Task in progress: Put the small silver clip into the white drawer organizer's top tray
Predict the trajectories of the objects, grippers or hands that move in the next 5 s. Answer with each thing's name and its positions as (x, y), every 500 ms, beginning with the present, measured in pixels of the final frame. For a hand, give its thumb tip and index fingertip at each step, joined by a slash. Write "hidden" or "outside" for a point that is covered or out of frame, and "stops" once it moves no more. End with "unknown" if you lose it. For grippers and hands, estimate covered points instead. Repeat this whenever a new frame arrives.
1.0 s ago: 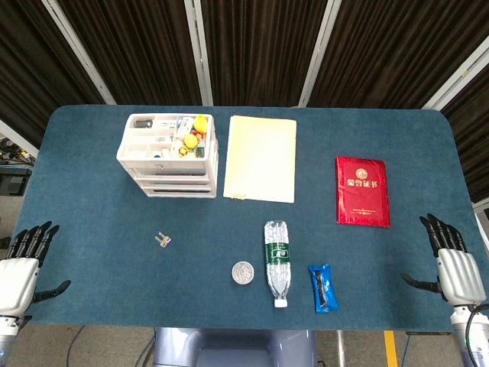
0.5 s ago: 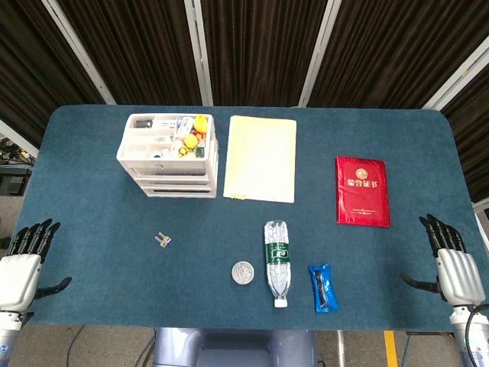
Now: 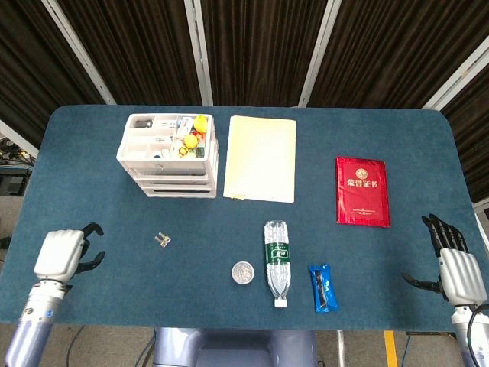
left robot hand: (103, 253)/(102, 234) (149, 248)/(148, 239) (161, 243)/(159, 237) (162, 245)/(160, 241) (164, 245)/(161, 242) (166, 245)/(163, 242) (167, 244)/(165, 241) (168, 244)/(166, 240) (166, 237)/(164, 233) (162, 210)/(161, 204) (167, 180)/(166, 173)

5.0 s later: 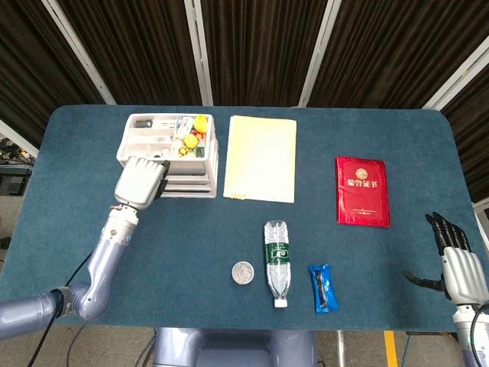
left robot hand: (167, 180)/(166, 173) (176, 174)/(180, 159) (167, 172)/(171, 161) (165, 173)/(170, 163) (167, 173)/(172, 162) (166, 172)/(170, 161) (164, 173)/(169, 161) (160, 173)/(164, 162) (157, 174)/(162, 163) (155, 177)/(160, 164) (144, 186)/(147, 165)

